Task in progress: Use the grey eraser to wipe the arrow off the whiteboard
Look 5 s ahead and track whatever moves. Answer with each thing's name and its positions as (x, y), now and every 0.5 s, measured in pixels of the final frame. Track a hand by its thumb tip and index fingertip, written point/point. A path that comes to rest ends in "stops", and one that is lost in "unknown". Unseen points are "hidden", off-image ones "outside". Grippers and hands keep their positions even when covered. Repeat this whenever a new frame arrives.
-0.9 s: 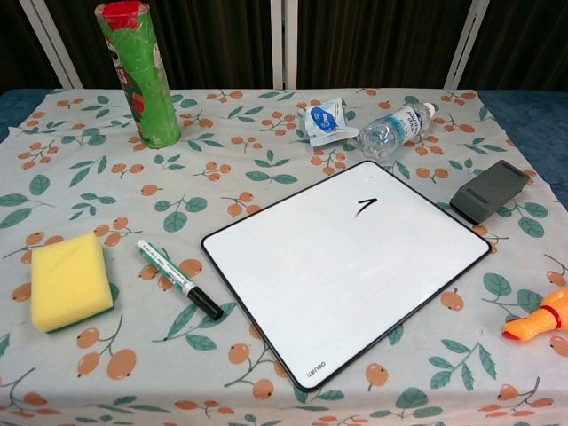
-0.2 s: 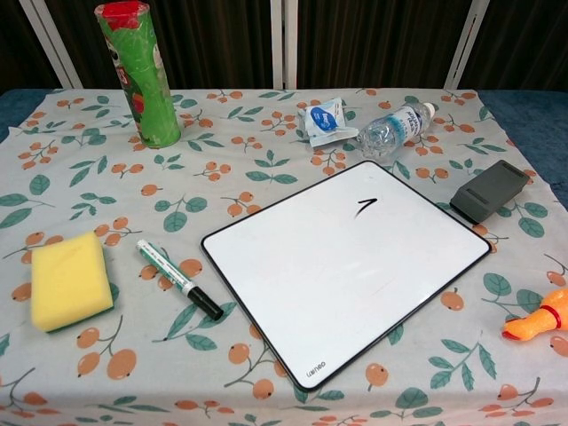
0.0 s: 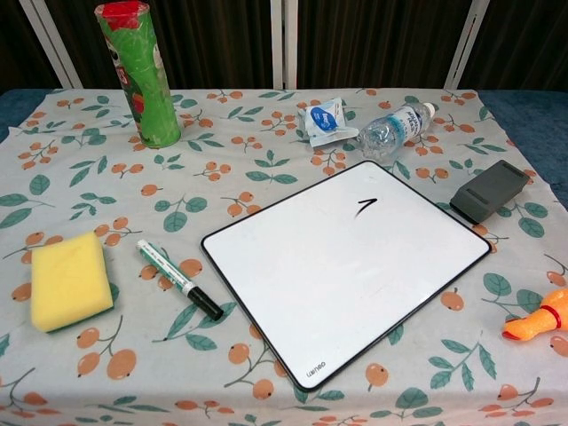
grey eraser: (489, 191) (489, 191) (489, 191) (487, 191) (484, 184) (442, 180) (356, 197) (352, 188) (360, 196) (394, 212) (347, 197)
five-fingered robot hand: outside (566, 203)/(500, 141) (508, 207)/(446, 144) (498, 207)/(454, 168) (490, 201)/(457, 174) (450, 198)/(415, 170) (364, 215)/(327, 187) (357, 204)/(324, 178) (365, 214)/(332, 185) (399, 229)/(365, 201) (350, 213)/(317, 185)

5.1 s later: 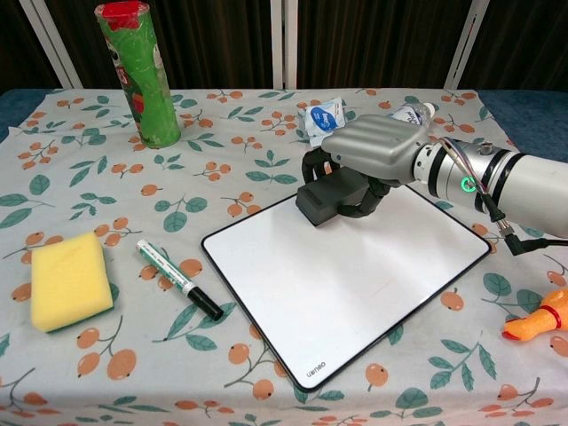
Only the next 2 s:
grey eraser: (337, 193) (371, 198) (440, 194) (490, 167) (506, 164)
five-fingered robot hand: (340, 209)/(308, 182) (375, 214)/(341, 187) (444, 212)/(408, 183) (492, 184)/(460, 154) (505, 179)/(480, 150)

